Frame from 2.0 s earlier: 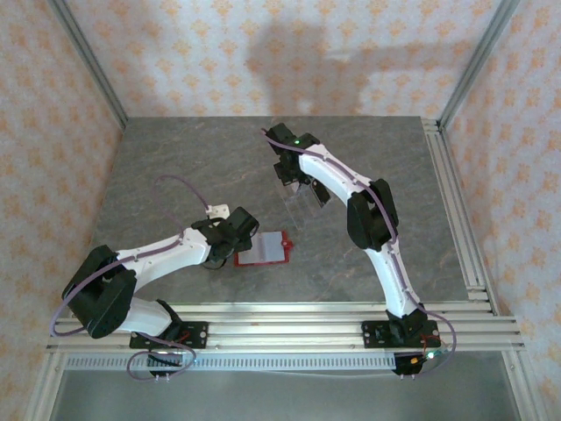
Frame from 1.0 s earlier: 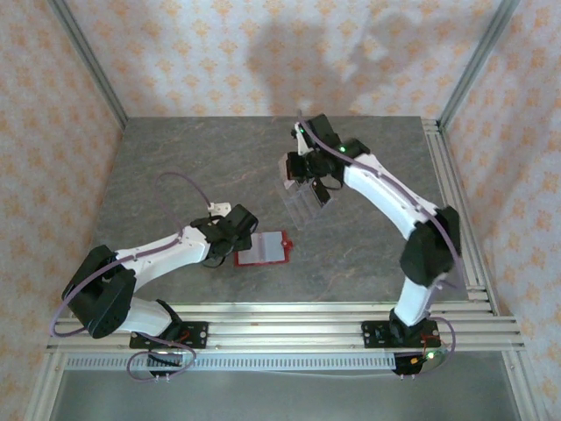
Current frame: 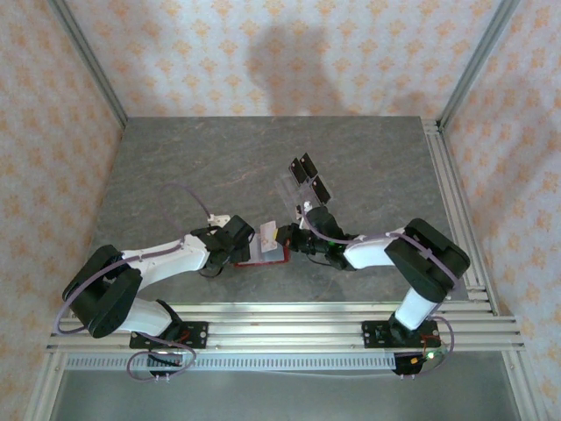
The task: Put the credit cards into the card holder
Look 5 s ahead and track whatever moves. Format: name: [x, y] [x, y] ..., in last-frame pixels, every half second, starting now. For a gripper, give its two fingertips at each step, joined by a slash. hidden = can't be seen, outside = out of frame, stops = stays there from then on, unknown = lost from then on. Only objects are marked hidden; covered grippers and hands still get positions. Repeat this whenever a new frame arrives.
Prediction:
pale pink credit card: [268, 237] [266, 240] [264, 242] [262, 245] [261, 247] [258, 246] [255, 245] stops
robot's left gripper: [208, 251]/[240, 248] [208, 252]/[239, 248] [208, 252]/[239, 248] [208, 252]/[239, 248] [208, 252]/[239, 248] [198, 255]/[229, 249] [190, 261]/[221, 254] stops
robot's right gripper: [275, 235]/[275, 235] [273, 240]/[273, 240] [273, 243]/[273, 243] [272, 244]/[272, 244] [269, 246]/[269, 246] [267, 245]/[267, 245] [264, 244]/[264, 244] [257, 240]/[266, 244] [267, 233]/[269, 233] [272, 243]/[272, 243] [266, 242]/[266, 242]

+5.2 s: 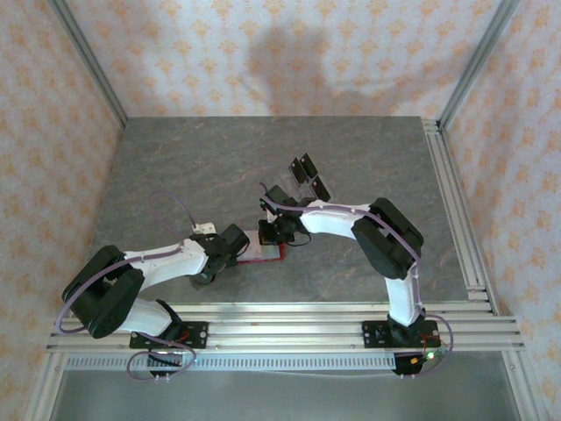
robot's left gripper: [193, 262]/[223, 254] [193, 262]/[224, 254] [193, 262]/[224, 254] [192, 262]/[223, 254] [192, 261]/[223, 255] [193, 261]/[224, 254] [193, 260]/[224, 254] [193, 260]/[224, 254] [192, 257]/[223, 250] [208, 250]/[236, 239] [225, 243]/[250, 232]
robot's right gripper: [263, 242]/[263, 242] [256, 243]/[256, 243] [259, 246]/[259, 246] [271, 244]/[271, 244] [266, 241]/[266, 241] [265, 244]/[265, 244] [263, 248]/[263, 248] [258, 247]/[258, 247] [258, 241]/[263, 241] [273, 245]/[276, 245] [273, 245]/[276, 245]

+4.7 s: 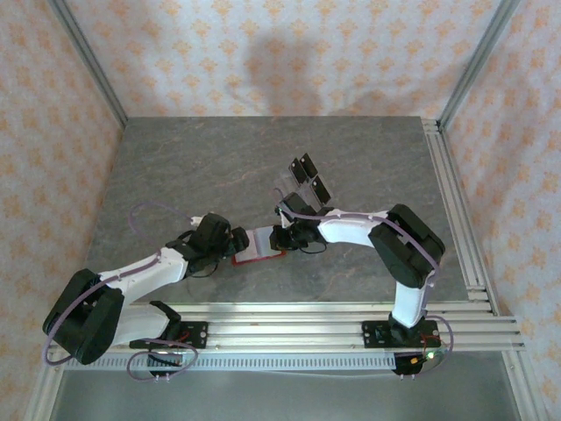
robot's left gripper: [215, 250]/[242, 238] [225, 243]/[251, 232] [227, 242]/[252, 231] [235, 236]/[260, 226] [238, 228]/[261, 218] [239, 229]/[263, 219] [240, 229]/[264, 219] [240, 229]/[264, 219] [241, 229]/[265, 220] [250, 226]/[276, 217] [231, 235]/[258, 225]
robot's right gripper: [273, 245]/[276, 245] [273, 245]/[276, 245] [273, 245]/[275, 245] [273, 245]/[275, 245] [275, 244]/[280, 244] [279, 235]/[293, 234] [275, 237]/[291, 234] [283, 235]/[292, 233] [296, 234]/[296, 234] stops

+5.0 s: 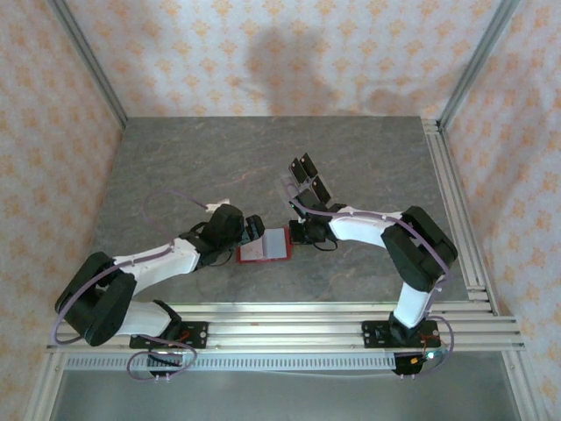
red card holder: [264, 246] [264, 246] [269, 244] [275, 243] [281, 242] [288, 240] stops
robot's left gripper: [231, 234]/[258, 224] [235, 237]/[261, 228] [245, 227]/[269, 218] [269, 232]/[293, 225] [275, 232]/[298, 225] [279, 229]/[302, 222] [281, 230]/[305, 223] [282, 235]/[308, 229] [267, 235]/[295, 231] [236, 240]/[267, 236] [244, 248]/[274, 245]
robot's right gripper: [296, 237]/[296, 237] [295, 237]/[295, 237] [295, 238]/[295, 238] [296, 238]/[296, 238] [300, 238]/[304, 238] [303, 234]/[309, 235] [308, 235]/[312, 235] stops

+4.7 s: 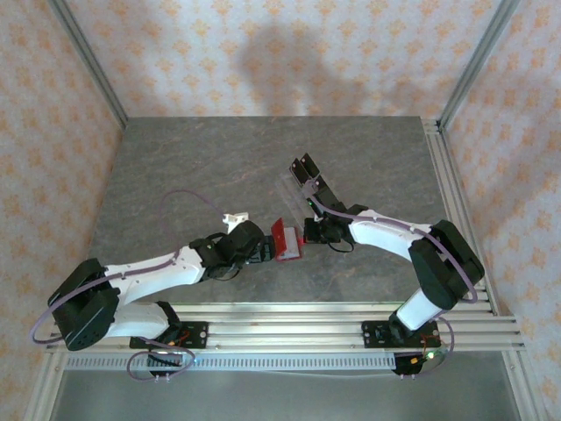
robot's left gripper: [238, 247]/[269, 244] [246, 252]/[275, 250] [247, 252]/[277, 252] [256, 249]/[286, 251] stops
robot's right gripper: [310, 235]/[310, 235] [309, 235]/[309, 235] [308, 232]/[311, 232] [310, 231]/[312, 231] [310, 231]/[310, 231] [305, 230]/[309, 231] [302, 221]/[310, 221] [305, 227]/[309, 226] [307, 226]/[307, 226] [304, 228]/[304, 228] [296, 229]/[296, 229]

